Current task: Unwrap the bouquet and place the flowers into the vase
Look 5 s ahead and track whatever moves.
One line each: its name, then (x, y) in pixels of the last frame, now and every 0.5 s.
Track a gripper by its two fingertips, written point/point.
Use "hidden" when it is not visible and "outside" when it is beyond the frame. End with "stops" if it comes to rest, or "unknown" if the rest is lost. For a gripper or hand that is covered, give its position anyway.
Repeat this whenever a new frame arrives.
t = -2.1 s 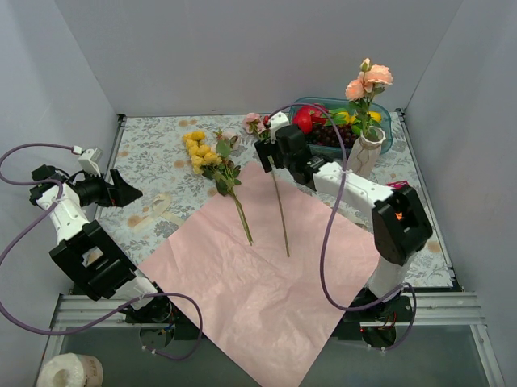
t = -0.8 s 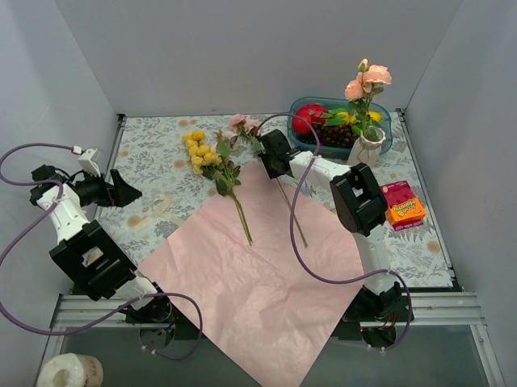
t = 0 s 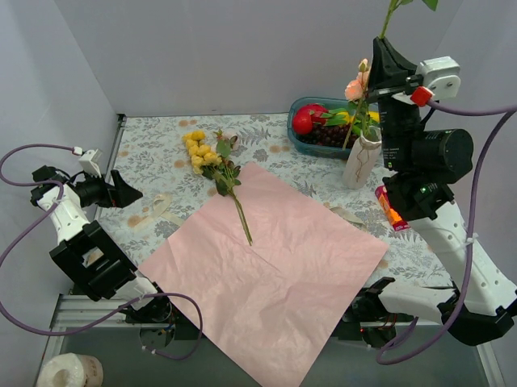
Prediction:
pink peony stem: (388, 20) (389, 36) (408, 36) (406, 36) (409, 30) (400, 39) (395, 61) (382, 85) (366, 84) stops
robot's right gripper: (375, 37)/(375, 37) (398, 46)/(398, 46) (406, 46)/(406, 46) (401, 46)/(401, 46) (407, 39)/(407, 39) (400, 51)/(400, 51) (389, 79)/(395, 79) (371, 105)/(400, 107) (327, 151)/(349, 149) (258, 192)/(265, 188) (216, 183)/(219, 179)

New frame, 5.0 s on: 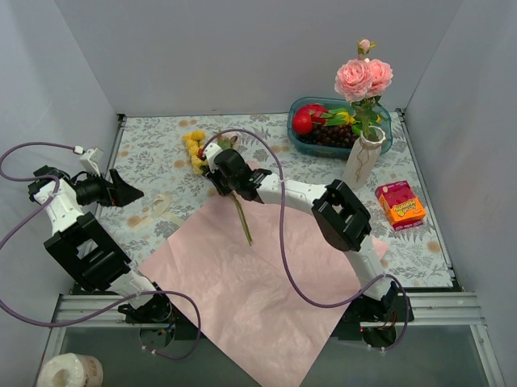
pink peony stem: (365, 87) (365, 87) (365, 87) (365, 87) (365, 87) (365, 87) (365, 87) (365, 87) (365, 87) (361, 86) (355, 80)
yellow rose stem: (216, 177) (217, 178) (209, 178) (199, 138) (334, 91) (444, 52) (419, 49) (425, 54) (426, 57) (402, 60) (391, 60)
robot's right gripper: (216, 184)/(221, 180) (223, 194)/(229, 187) (228, 193)/(228, 192) (222, 158)/(222, 158) (290, 63)/(290, 63) (408, 78)/(408, 78) (389, 76)/(389, 76) (416, 86)/(416, 86) (411, 86)/(411, 86) (389, 92)/(389, 92) (385, 90)/(385, 90)

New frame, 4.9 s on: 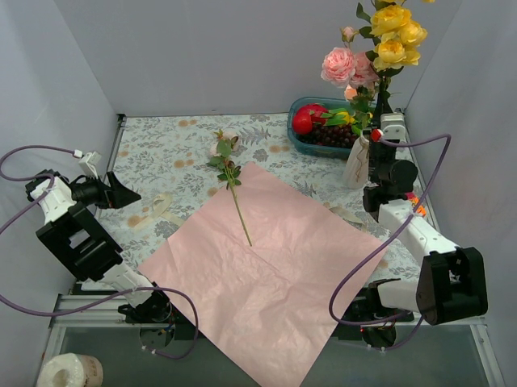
pink peony stem: (354, 79) (359, 83) (362, 86) (363, 87) (362, 86) (361, 86) (352, 85) (341, 78) (351, 69) stops
yellow rose stem: (389, 60) (408, 57) (420, 56) (419, 59) (420, 59) (413, 54) (392, 51) (372, 58) (383, 81) (390, 103) (389, 103)
robot's right gripper: (384, 92)/(384, 92) (411, 69)/(411, 69) (410, 81)/(410, 81) (405, 93)/(405, 93) (403, 93)/(403, 93) (408, 68)/(408, 68) (379, 72)/(379, 72) (370, 81)/(370, 81) (367, 126)/(390, 126) (347, 129)/(384, 127) (220, 147)/(242, 124)

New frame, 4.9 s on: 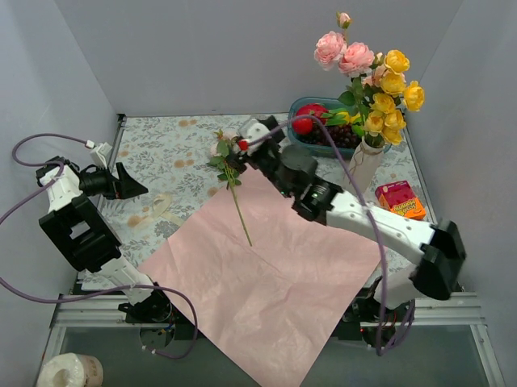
pale pink rose stem: (230, 177) (230, 177) (230, 177) (227, 173) (295, 141) (384, 101) (419, 74) (423, 63) (419, 54) (405, 44) (399, 58)
robot's right gripper: (230, 144)/(255, 121) (226, 187)/(239, 174) (226, 191)/(236, 184) (232, 185)/(232, 185) (267, 107)/(267, 107) (374, 123)/(374, 123) (395, 109)/(395, 109) (405, 99)/(405, 99) (395, 91)/(395, 91) (396, 68)/(396, 68) (381, 92)/(381, 92)

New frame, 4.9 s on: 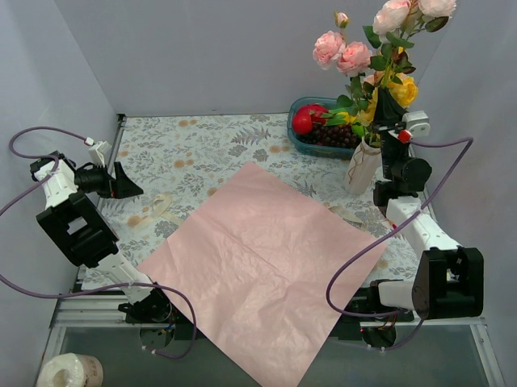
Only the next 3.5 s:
yellow rose stem: (389, 99) (394, 98) (397, 96) (395, 97) (394, 97) (404, 94) (401, 97) (401, 98)
pale pink rose stem: (399, 53) (396, 84) (373, 123) (392, 106) (390, 97) (364, 110) (363, 117) (363, 118)
robot's left gripper: (129, 190)/(143, 191) (128, 189)/(143, 190) (129, 186)/(144, 187) (129, 183)/(144, 186) (130, 183)/(145, 186) (130, 183)/(145, 186) (128, 181)/(145, 182) (131, 179)/(150, 178)
robot's right gripper: (384, 86)/(384, 86) (378, 114)/(378, 114) (369, 116)/(401, 111) (376, 99)/(393, 97) (378, 98)/(382, 98) (360, 115)/(388, 113) (336, 160)/(365, 156) (319, 193)/(343, 189)

